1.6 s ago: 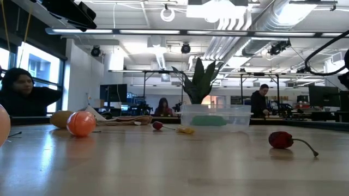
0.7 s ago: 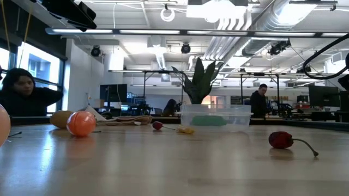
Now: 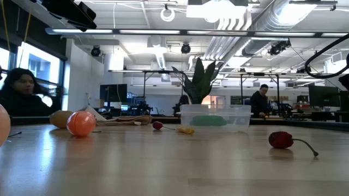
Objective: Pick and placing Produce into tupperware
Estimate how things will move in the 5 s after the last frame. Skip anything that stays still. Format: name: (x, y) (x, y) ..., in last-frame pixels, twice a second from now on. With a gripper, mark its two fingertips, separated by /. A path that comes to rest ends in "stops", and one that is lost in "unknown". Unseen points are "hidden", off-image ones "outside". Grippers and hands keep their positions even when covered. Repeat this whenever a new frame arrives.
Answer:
robot's right gripper: outside outside outside outside outside outside outside outside outside outside (315, 92)/(316, 92)

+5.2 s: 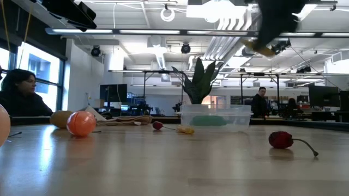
yellow pepper: (260, 49) (230, 84) (211, 106) (210, 108) (208, 109) hidden hidden hidden hidden hidden hidden
robot's right gripper: (253, 52)/(254, 53) (210, 80)/(210, 80) (211, 108)/(211, 108) (209, 109)/(209, 109) (208, 109)/(209, 109) (207, 108)/(209, 108) (236, 68)/(239, 71) (348, 16)/outside outside outside outside

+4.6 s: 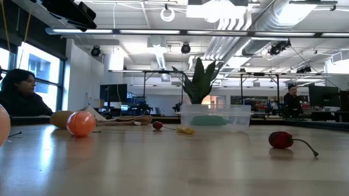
robot's right gripper: outside outside outside outside outside outside outside outside outside outside (224, 20)/(230, 27)

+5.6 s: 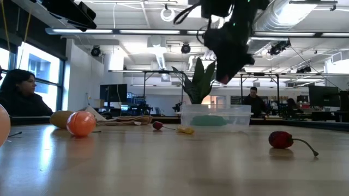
round red pepper: (225, 79) (228, 97) (231, 115) (235, 120) stops
robot's right gripper: (219, 82)/(224, 84) (223, 111)/(228, 112) (228, 113)/(233, 114) (226, 113)/(231, 114) (239, 89)/(245, 91) (314, 47)/(324, 47) outside outside outside outside outside

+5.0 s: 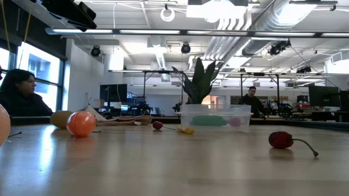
bright red pepper: hidden hidden hidden hidden hidden hidden hidden hidden (244, 101) (224, 85) (226, 100)
robot's right gripper: outside outside outside outside outside outside outside (285, 129)/(290, 129) (232, 93)/(237, 96) (224, 90)/(230, 91) (223, 103)/(228, 104)

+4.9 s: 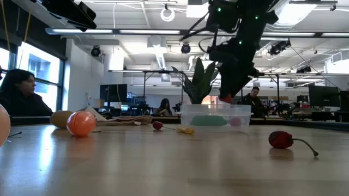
bright red pepper: (226, 98) (225, 109) (225, 114) (225, 119) stops
robot's right gripper: (223, 99)/(228, 99) (221, 109)/(227, 110) (221, 117)/(226, 117) (219, 117)/(227, 116) (215, 103)/(222, 104) (240, 74)/(248, 77) (261, 77)/(277, 90) (263, 104)/(279, 113) (269, 146)/(284, 150) (270, 147)/(284, 148) (277, 148)/(288, 148)

